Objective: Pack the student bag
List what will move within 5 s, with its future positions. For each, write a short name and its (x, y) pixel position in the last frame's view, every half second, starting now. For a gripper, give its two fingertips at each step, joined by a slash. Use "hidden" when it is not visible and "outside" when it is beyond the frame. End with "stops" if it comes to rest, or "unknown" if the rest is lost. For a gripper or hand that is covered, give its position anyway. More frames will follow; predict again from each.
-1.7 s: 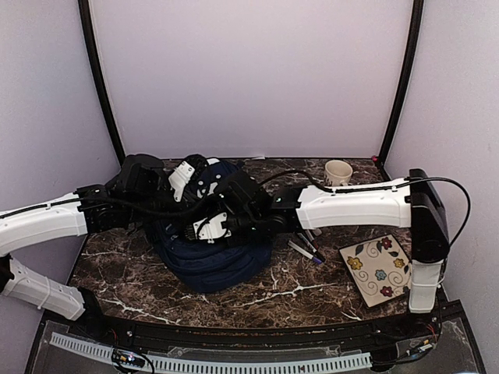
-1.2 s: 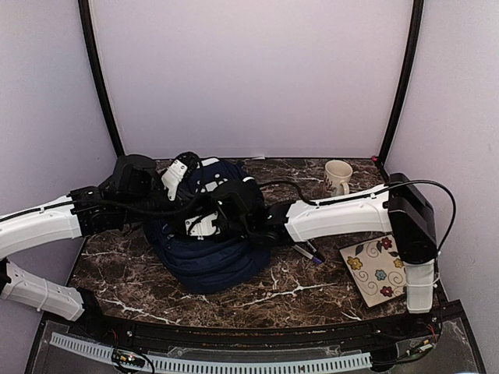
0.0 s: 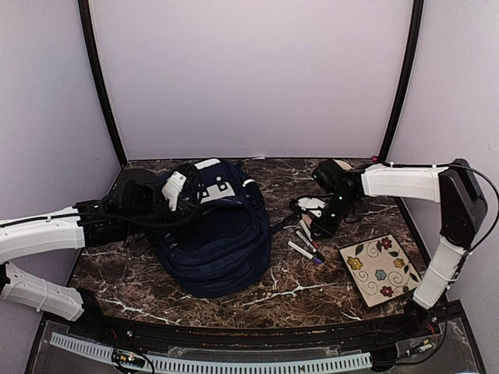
pale pink highlighter: (311, 224) (311, 224) (312, 224) (315, 224) (308, 216) (274, 210) (240, 237) hidden hidden (217, 219) (217, 219)
robot's right gripper: (313, 238)/(316, 231) (312, 220)/(317, 215) (309, 223)/(316, 217) (309, 225)/(315, 219) (312, 219)/(317, 215) (269, 212)/(270, 204) (233, 240)/(232, 230) (219, 230)/(216, 221) (220, 226)/(219, 212) (241, 249)/(241, 233) (300, 238)/(303, 229)

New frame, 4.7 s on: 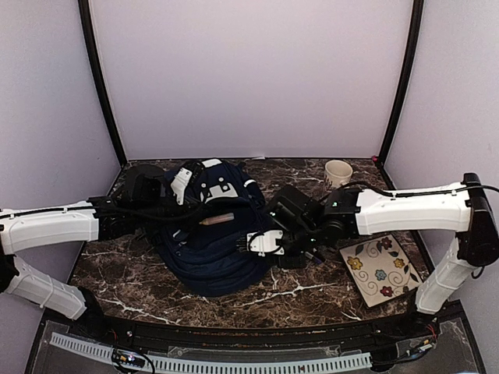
red-capped white marker: hidden (309, 235) (309, 235) (298, 223) (288, 212) hidden hidden hidden hidden (215, 220) (215, 220)
robot's right gripper: (271, 261)/(271, 247) (305, 233)/(309, 225) (306, 236)/(311, 229) (311, 232)/(313, 230) (302, 213)/(304, 211) (255, 221)/(256, 218) (224, 232)/(223, 228) (221, 229)/(220, 225) (219, 222)/(217, 209) (226, 237)/(225, 222) (275, 221)/(279, 208)

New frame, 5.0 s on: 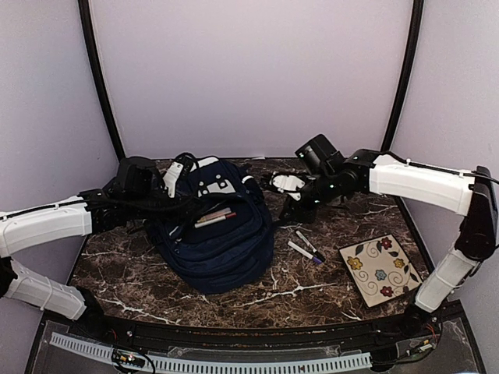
purple-capped white marker: (305, 252) (305, 252) (305, 252) (304, 252) (304, 253) (303, 253) (283, 219) hidden hidden hidden (219, 217)
robot's left gripper: (200, 202)/(202, 203) (213, 200)/(214, 201) (213, 201)/(214, 202) (212, 200)/(213, 201) (212, 200)/(213, 201) (212, 200)/(213, 201) (207, 196)/(208, 196) stops
robot's right gripper: (280, 219)/(285, 207) (311, 252)/(314, 244) (303, 250)/(305, 244) (300, 254)/(302, 248) (298, 255)/(301, 250) (298, 255)/(299, 251) (281, 216)/(281, 212) (227, 222)/(226, 218) (222, 220)/(219, 214) (219, 226)/(214, 213) (259, 237)/(254, 222)

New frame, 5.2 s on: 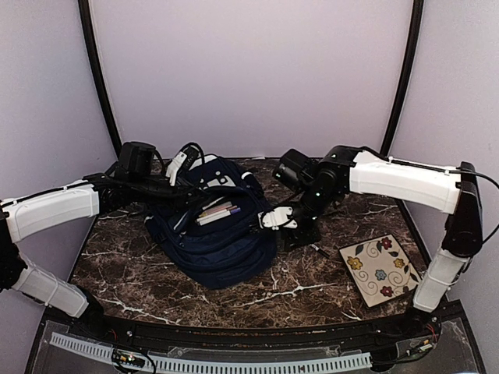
black-capped marker: (311, 245) (311, 245) (313, 244) (313, 243) (313, 242) (304, 225) (279, 186) hidden hidden hidden hidden
robot's right gripper: (287, 250)/(284, 238) (321, 252)/(325, 246) (317, 254)/(322, 248) (317, 250)/(320, 245) (318, 249)/(321, 245) (313, 229)/(315, 226) (279, 192)/(279, 188) (240, 200)/(239, 196) (229, 218)/(228, 215) (224, 220)/(222, 216) (221, 211)/(218, 201)

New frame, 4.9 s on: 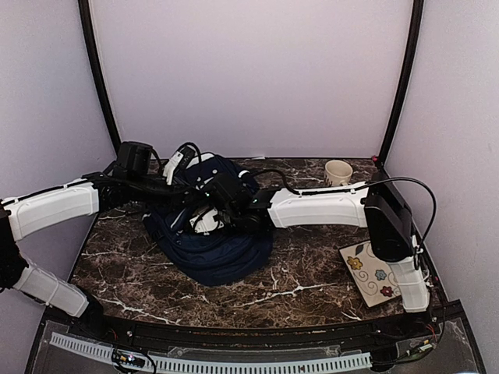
robot's left gripper: (203, 195)/(204, 196) (202, 195)/(203, 196) (201, 194)/(202, 195) (210, 201)/(212, 203) (189, 184)/(201, 191) (175, 211)/(191, 214) (204, 230)/(217, 233) (200, 227)/(212, 232) (175, 243)/(191, 248) (174, 249)/(187, 256) (180, 256)/(191, 266)
robot's right gripper: (221, 212)/(218, 203) (231, 209)/(228, 196) (273, 244)/(270, 231) (281, 230)/(284, 217) (274, 247)/(277, 235) (269, 255)/(272, 243) (271, 256)/(274, 243) (272, 254)/(275, 242) (252, 209)/(257, 196) (221, 224)/(224, 220) (223, 225)/(226, 221)

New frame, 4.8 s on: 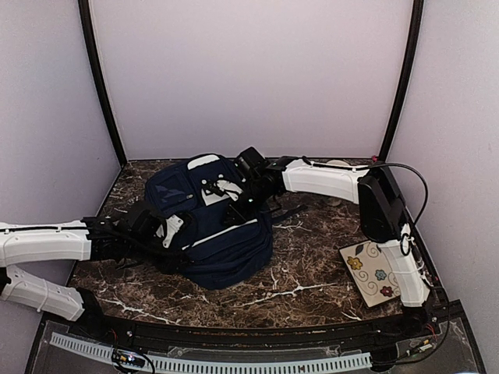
robot's left gripper: (177, 252)/(189, 262) (183, 257)/(191, 263) (189, 261)/(190, 262) (196, 249)/(197, 250) (237, 255)/(238, 255) (242, 246)/(250, 255) (229, 237)/(233, 254) (231, 246)/(232, 253) (239, 230)/(240, 234) (240, 223)/(242, 226) (242, 221)/(244, 224)
robot's right gripper: (223, 224)/(226, 220) (223, 225)/(226, 221) (224, 224)/(227, 221) (223, 224)/(227, 220) (228, 220)/(232, 217) (233, 215)/(238, 211) (277, 213)/(280, 205) (284, 227)/(287, 218) (280, 214)/(284, 206) (266, 229)/(271, 221) (255, 233)/(260, 226)

